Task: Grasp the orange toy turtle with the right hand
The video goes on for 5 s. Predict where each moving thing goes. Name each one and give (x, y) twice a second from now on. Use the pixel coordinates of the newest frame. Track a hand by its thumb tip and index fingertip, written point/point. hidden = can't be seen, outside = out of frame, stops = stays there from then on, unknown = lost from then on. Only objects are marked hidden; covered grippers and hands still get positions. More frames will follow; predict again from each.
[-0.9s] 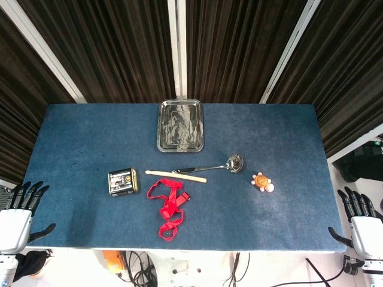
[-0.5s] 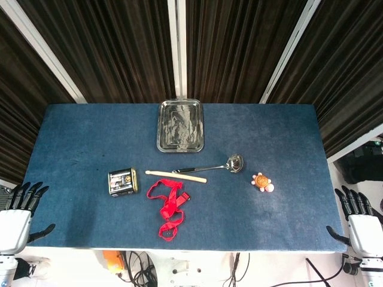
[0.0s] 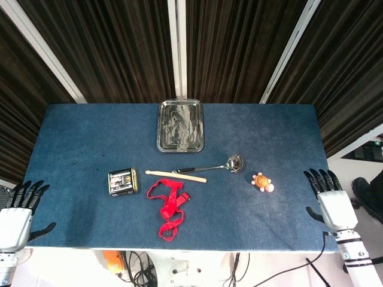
orange toy turtle: (262, 182) (262, 182) (262, 182) (261, 182) (259, 183) (257, 192) stops
right hand: (307, 207)/(304, 172) (282, 197)/(277, 165) (265, 190)/(259, 164) (261, 187)/(256, 171) (259, 187)/(255, 176) (259, 196)/(251, 183) (257, 197)/(252, 185) (258, 198)/(252, 181) (261, 199)/(252, 177) (260, 195)/(253, 183) (259, 194)/(253, 184)

